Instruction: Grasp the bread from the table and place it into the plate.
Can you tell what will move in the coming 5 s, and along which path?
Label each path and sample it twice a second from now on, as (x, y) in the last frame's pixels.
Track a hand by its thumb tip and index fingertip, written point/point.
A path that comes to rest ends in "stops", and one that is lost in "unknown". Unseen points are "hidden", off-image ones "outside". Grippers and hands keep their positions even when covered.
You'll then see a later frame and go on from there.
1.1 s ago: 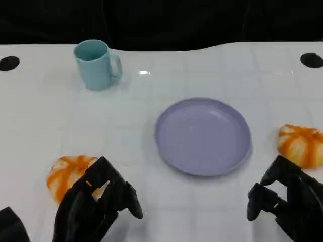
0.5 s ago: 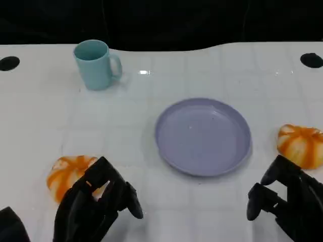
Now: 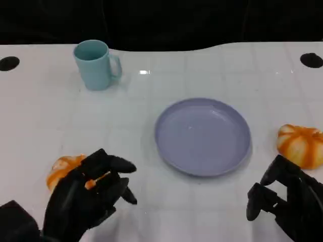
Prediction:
orange striped bread roll: (78, 180) (78, 180) (78, 179) (79, 179) (80, 178) (87, 167) (95, 156) (102, 145) (119, 126) (155, 110) (185, 108)
left robot hand: (127, 179)/(135, 169) (128, 197)/(132, 142) (114, 195)/(120, 149) (100, 194)/(108, 156) (87, 193)/(96, 163) (96, 181)/(101, 154) (105, 170)/(107, 146) (114, 159)/(112, 138) (129, 139)/(128, 117) (161, 124)/(164, 103) (188, 124)/(195, 104)

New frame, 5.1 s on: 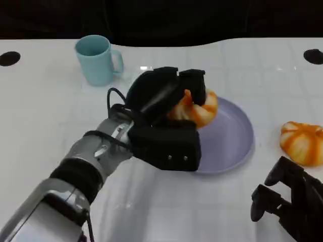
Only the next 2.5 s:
orange striped bread roll: (191, 109) (198, 122) (198, 134) (199, 140) stops
left robot hand: (194, 125)/(200, 104) (201, 133)/(212, 111) (199, 141)/(218, 105) (196, 146)/(215, 92) (184, 147)/(200, 90) (176, 144)/(172, 111)
right robot hand: (259, 188)/(266, 184) (259, 187)/(266, 184) (259, 187)/(265, 184) (258, 187)/(265, 184) (256, 187)/(263, 184) (253, 188)/(260, 185)

